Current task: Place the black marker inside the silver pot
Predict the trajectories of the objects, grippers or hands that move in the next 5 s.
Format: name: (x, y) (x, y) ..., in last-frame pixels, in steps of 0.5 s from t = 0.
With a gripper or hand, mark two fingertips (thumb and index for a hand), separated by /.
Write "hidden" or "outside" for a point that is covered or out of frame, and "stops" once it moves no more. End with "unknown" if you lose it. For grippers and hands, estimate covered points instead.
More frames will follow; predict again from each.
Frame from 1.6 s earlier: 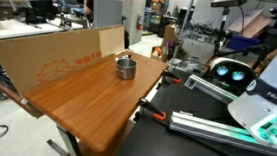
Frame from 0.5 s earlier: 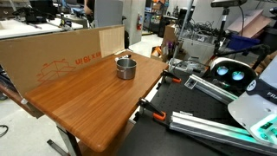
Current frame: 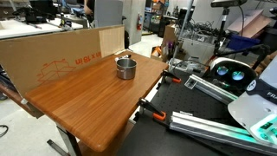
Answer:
human hand holding a controller: outside outside outside outside outside outside (257, 26)/(263, 28) (245, 21)/(250, 23) (235, 28)/(237, 32) (231, 37)/(224, 39) (228, 46)/(222, 49)
gripper: outside outside outside outside outside outside outside outside outside outside (154, 19)/(127, 4)

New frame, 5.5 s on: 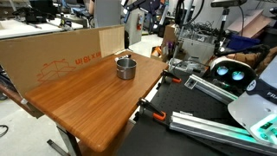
black marker with white end: (123, 58) (123, 58) (123, 58) (123, 58) (123, 58) (123, 58) (123, 58) (123, 57) (119, 50) (117, 42) (127, 45)
gripper: (149, 34)/(127, 24) (136, 36)/(119, 27) (133, 43)/(121, 35) (132, 51)/(121, 44) (131, 56)/(121, 51) (131, 60)/(121, 55) (128, 61)/(122, 58) (125, 60)/(123, 59) (119, 50)/(117, 49) (118, 44)/(114, 42) (129, 51)/(124, 49)

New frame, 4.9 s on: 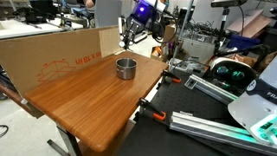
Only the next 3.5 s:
black marker with white end: (126, 45) (132, 47) (132, 49) (126, 54) (123, 59) (124, 64) (125, 67) (125, 67)
gripper: (126, 49)/(122, 47) (134, 52)/(129, 50) (133, 55)/(129, 53) (127, 58)/(123, 57) (124, 64)/(120, 62) (128, 67)/(119, 64) (133, 64)/(115, 59) (133, 51)/(114, 44)

